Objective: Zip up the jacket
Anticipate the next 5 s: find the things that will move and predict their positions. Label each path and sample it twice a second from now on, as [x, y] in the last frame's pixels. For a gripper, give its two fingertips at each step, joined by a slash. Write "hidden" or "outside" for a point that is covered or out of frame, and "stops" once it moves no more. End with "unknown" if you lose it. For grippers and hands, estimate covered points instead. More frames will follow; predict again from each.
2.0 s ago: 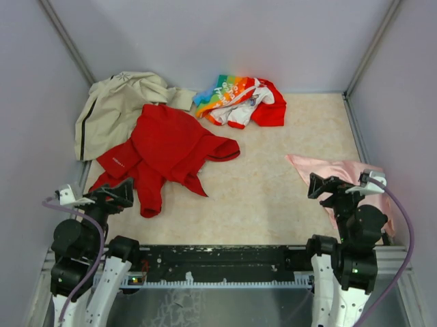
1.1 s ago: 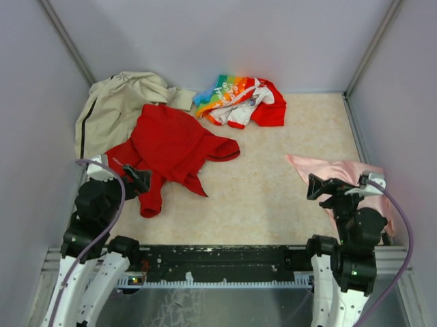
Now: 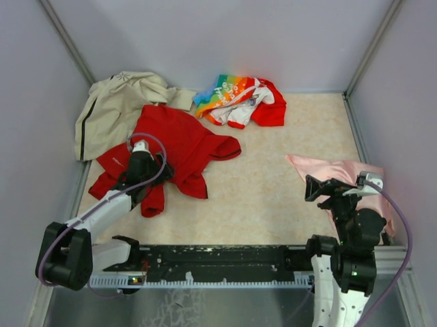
red jacket with black lining: [163, 155] [164, 156] [165, 157] [165, 157] [164, 157] [164, 157] [163, 161] [163, 165] [168, 162] [177, 156] [178, 157]
robot's left gripper: [160, 175]/[173, 169] [176, 170]/[176, 170] [196, 162]/[196, 162] [187, 162]/[199, 163] [176, 171]/[194, 172] [186, 175]/[186, 175] [201, 158]/[201, 158] [214, 151]/[214, 151] [217, 130]/[217, 130] [212, 112]/[212, 112] [210, 116]/[210, 116]
robot's right gripper: [308, 174]/[331, 177] [306, 175]/[329, 177] [299, 177]/[320, 176] [287, 177]/[305, 172] [284, 178]/[301, 174] [282, 180]/[298, 175] [279, 178]/[294, 172] [276, 174]/[288, 167] [251, 182]/[261, 174] [243, 180]/[257, 176] [224, 175]/[237, 171]

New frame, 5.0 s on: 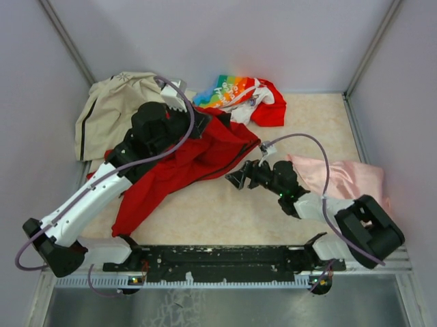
red jacket with black lining: [178, 157] [179, 157] [181, 157] [197, 153] [205, 157] [206, 172] stops
robot's left gripper: [210, 116]/[210, 116] [207, 119]/[207, 119] [205, 118]/[205, 118] [203, 106]/[203, 106] [192, 113]/[192, 113] [188, 137]/[197, 137] [186, 170]/[201, 172] [183, 188]/[201, 191] [184, 197]/[202, 201] [186, 199]/[197, 201] [188, 192]/[188, 192]
robot's right gripper: [226, 176]/[239, 171] [211, 167]/[223, 163] [223, 158]/[223, 158] [245, 141]/[245, 141] [246, 138]/[246, 138] [234, 155]/[235, 154] [231, 153]/[243, 149] [238, 162]/[255, 157] [243, 169]/[262, 164] [247, 190]/[264, 186] [239, 190]/[255, 187]

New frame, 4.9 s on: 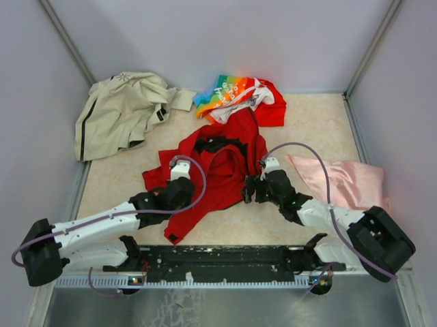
red jacket with black lining: [209, 172] [207, 166] [211, 163] [211, 167] [211, 172] [210, 176] [210, 175] [210, 175] [210, 175] [210, 174] [208, 165]
robot's left gripper: [189, 194]/[189, 194] [182, 181]/[182, 181] [164, 157]/[164, 157] [143, 144]/[143, 144] [135, 165]/[137, 164] [146, 167]/[162, 162] [182, 174]/[199, 176] [205, 189]/[220, 192] [216, 193]/[230, 196] [224, 193]/[224, 193] [185, 165]/[185, 165]
robot's right gripper: [240, 192]/[257, 188] [244, 185]/[245, 185] [259, 163]/[259, 163] [257, 147]/[257, 147] [228, 163]/[231, 162] [227, 170]/[237, 165] [244, 180]/[259, 174] [242, 192]/[258, 187] [238, 189]/[250, 185] [242, 188]/[246, 187] [255, 165]/[255, 165]

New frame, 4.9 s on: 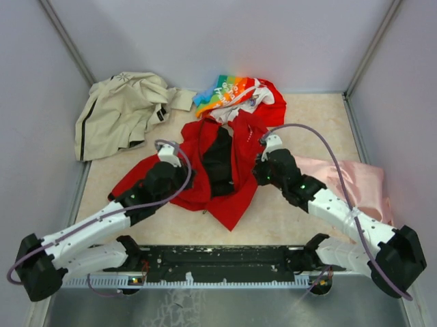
red jacket with black lining: [207, 168] [216, 149] [218, 159] [223, 166] [224, 169] [222, 171] [221, 173] stops
robot's left gripper: [194, 170]/[194, 170] [152, 145]/[152, 145] [149, 140]/[149, 140] [174, 159]/[174, 159] [191, 174]/[191, 174] [205, 195]/[205, 195] [200, 210]/[200, 210] [201, 208]/[201, 208] [202, 207]/[202, 207] [199, 204]/[204, 204] [195, 199]/[203, 200]
robot's right gripper: [252, 170]/[252, 170] [273, 113]/[273, 113] [258, 112]/[258, 112] [248, 151]/[252, 149] [248, 161]/[259, 157] [228, 182]/[240, 176] [217, 186]/[228, 181] [221, 194]/[234, 189] [225, 195]/[232, 192] [231, 193]/[231, 193] [225, 193]/[225, 193]

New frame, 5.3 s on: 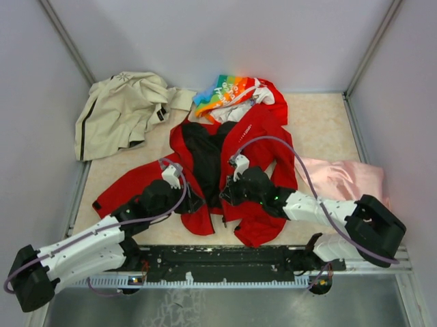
robot's left gripper: [195, 199]/[204, 200] [194, 204]/[204, 205] [191, 203]/[201, 204] [200, 204]/[208, 205] [208, 203]/[215, 203] [213, 205]/[221, 206] [216, 202]/[223, 203] [222, 198]/[228, 199] [224, 203]/[228, 204] [225, 206]/[228, 206] [229, 208]/[230, 208]
robot's right gripper: [220, 196]/[220, 196] [223, 202]/[224, 202] [223, 203]/[223, 203] [220, 201]/[220, 201] [228, 205]/[228, 205] [231, 208]/[231, 208] [229, 208]/[229, 208] [229, 207]/[229, 207] [230, 208]/[230, 208] stops

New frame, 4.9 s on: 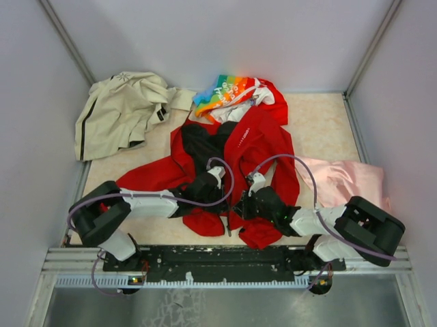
robot's right gripper: [232, 208]/[232, 208] [232, 209]/[232, 209] [232, 204]/[232, 204] [229, 204]/[232, 203] [224, 212]/[231, 209] [224, 215]/[230, 213] [225, 214]/[225, 214] [226, 213]/[226, 213] [226, 216]/[226, 216] [226, 217]/[226, 217] [227, 214]/[228, 213]

